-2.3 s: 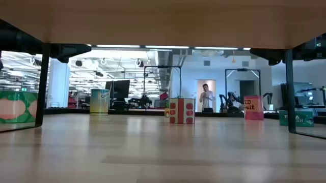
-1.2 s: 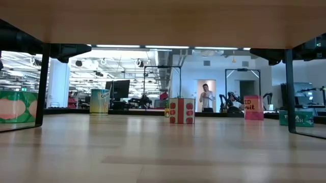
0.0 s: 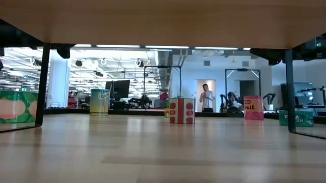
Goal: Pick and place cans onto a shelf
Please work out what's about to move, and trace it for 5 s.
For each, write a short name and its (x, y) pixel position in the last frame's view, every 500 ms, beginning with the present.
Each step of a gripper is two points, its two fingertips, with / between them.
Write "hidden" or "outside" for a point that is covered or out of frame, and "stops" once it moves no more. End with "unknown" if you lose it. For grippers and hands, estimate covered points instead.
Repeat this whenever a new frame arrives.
green can with peach pictures: (15, 107) (15, 107) (15, 107) (15, 107) (15, 107) (15, 107) (15, 107) (15, 107) (15, 107) (15, 107) (12, 96)
wooden shelf with black legs: (166, 28) (166, 28) (166, 28) (166, 28) (166, 28) (166, 28) (166, 28) (170, 28) (177, 28) (182, 28) (182, 28)
left gripper: (81, 41)/(79, 39) (95, 39)/(91, 36) (105, 52)/(100, 49) (76, 52)/(71, 47) (44, 52)/(37, 45) (17, 57)/(9, 53) (8, 74)/(1, 72) (14, 82)/(2, 81) (17, 88)/(3, 90) (18, 95)/(4, 98) (10, 84)/(5, 86)

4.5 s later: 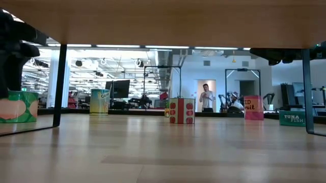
green can with peach pictures: (15, 107) (12, 96) hidden hidden hidden hidden hidden hidden hidden hidden hidden
left gripper: (18, 95)/(4, 98) (10, 84)/(5, 86) outside outside outside outside outside outside outside outside outside

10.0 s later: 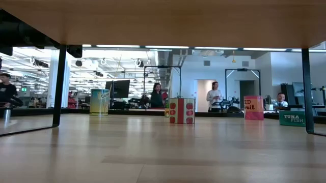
yellow-orange can: hidden (325, 95) (298, 81) (252, 58) hidden hidden hidden hidden hidden hidden hidden

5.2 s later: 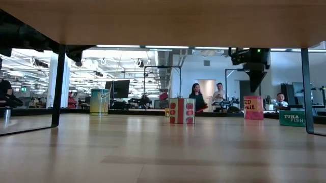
pink fruit can: (254, 108) (254, 108) (256, 91) hidden hidden hidden hidden hidden hidden hidden hidden
left gripper: (97, 45)/(94, 43) (97, 45)/(94, 43) (97, 45)/(94, 43) (97, 45)/(94, 43) (98, 45)/(95, 43) (99, 46)/(96, 44) (99, 46)/(96, 44) (99, 46)/(96, 44) (99, 46)/(96, 44) (99, 46)/(96, 44) (102, 38)/(99, 36)
right gripper: (251, 93)/(254, 91) (251, 98)/(253, 98) (254, 81)/(256, 81) outside outside outside outside outside outside outside outside

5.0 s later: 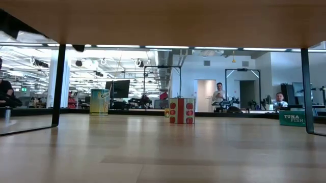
left gripper: (102, 38)/(99, 36) (134, 49)/(132, 47) (156, 76)/(154, 74) (167, 94)/(166, 93) (167, 98)/(165, 98) (168, 84)/(166, 84) (168, 70)/(166, 69) (165, 54)/(162, 53) (148, 50)/(147, 48) (145, 50)/(143, 48) (144, 51)/(143, 49)
right gripper: outside outside outside (219, 48)/(221, 47) (221, 49)/(223, 48) (228, 57)/(230, 57) (235, 65)/(238, 65) (240, 71)/(242, 71) (216, 72)/(218, 73) (197, 82)/(198, 83) (179, 90)/(181, 91)

